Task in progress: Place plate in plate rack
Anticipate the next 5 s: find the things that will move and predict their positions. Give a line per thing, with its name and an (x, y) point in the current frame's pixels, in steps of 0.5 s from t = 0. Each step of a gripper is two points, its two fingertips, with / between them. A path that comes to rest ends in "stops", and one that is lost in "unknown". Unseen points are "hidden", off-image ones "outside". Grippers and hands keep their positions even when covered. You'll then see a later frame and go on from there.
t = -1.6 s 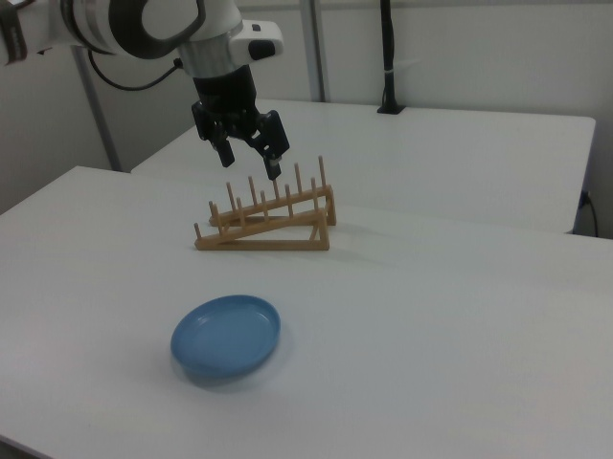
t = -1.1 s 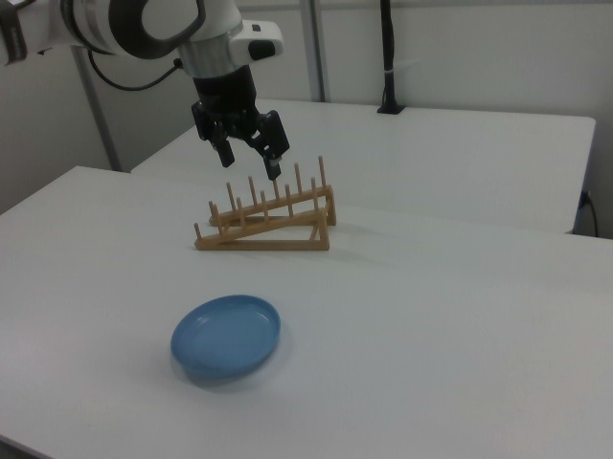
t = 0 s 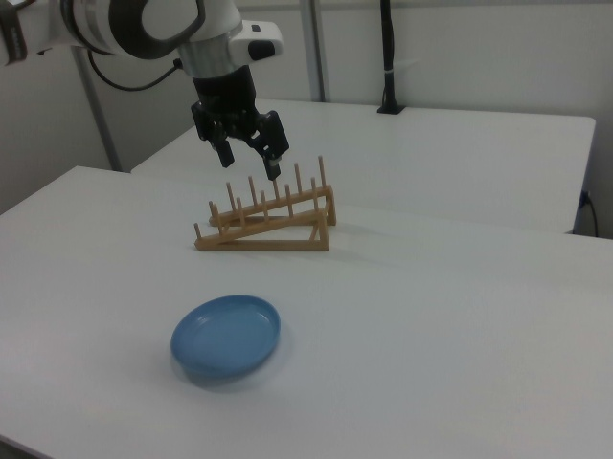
gripper: (272, 176)/(229, 164) (272, 176)/(229, 164) (274, 176)/(230, 167) (289, 189)/(239, 191) (305, 227)/(253, 235) (292, 270)/(241, 260) (291, 317)/(242, 296) (293, 346)/(248, 321) (290, 356)/(251, 332) (269, 343)/(264, 340) (266, 341)/(266, 341)

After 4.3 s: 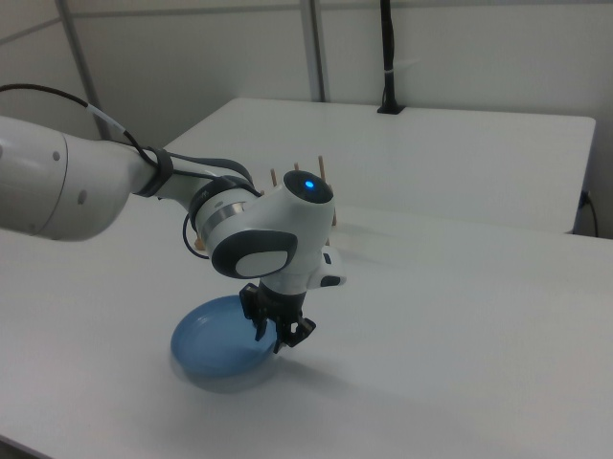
blue plate: (226, 336) (222, 335) (220, 334) (218, 333) (217, 333) (224, 275) (233, 214) (241, 152) (255, 141) (268, 135) (280, 129)
gripper: (275, 349)/(257, 337) (267, 341)/(267, 341) (275, 346)/(256, 334) (273, 349)/(251, 335) (262, 346)/(255, 342) (268, 328)/(266, 327) (279, 238)/(277, 237) (287, 137)/(285, 137) (279, 91)/(277, 92) (300, 88)/(298, 89) (298, 99)/(296, 100)

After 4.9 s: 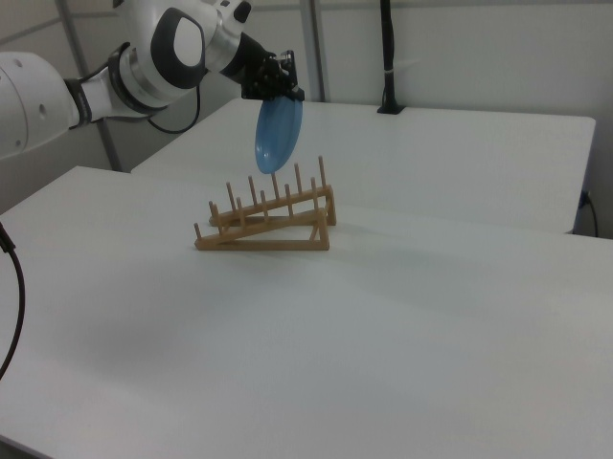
blue plate: (279, 130) (283, 126) (287, 122) (284, 129) (280, 137) (279, 144) (279, 150) (280, 156) (277, 161) (274, 165) (275, 168)
gripper: (299, 97)/(297, 98) (298, 103)/(297, 104) (297, 100)/(296, 101) (302, 106)/(301, 106) (292, 120)/(291, 121) (289, 129)/(287, 130) (292, 132)/(291, 132) (302, 133)/(289, 141) (301, 129)/(278, 142) (298, 130)/(276, 142) (296, 158)/(278, 155)

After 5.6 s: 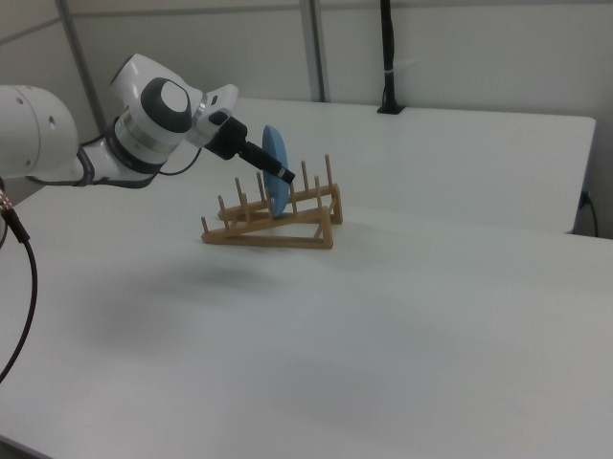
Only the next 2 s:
gripper: (288, 178)/(273, 169) (272, 160)/(258, 145) (278, 168)/(261, 154) (283, 186)/(255, 177) (255, 172)/(214, 169)

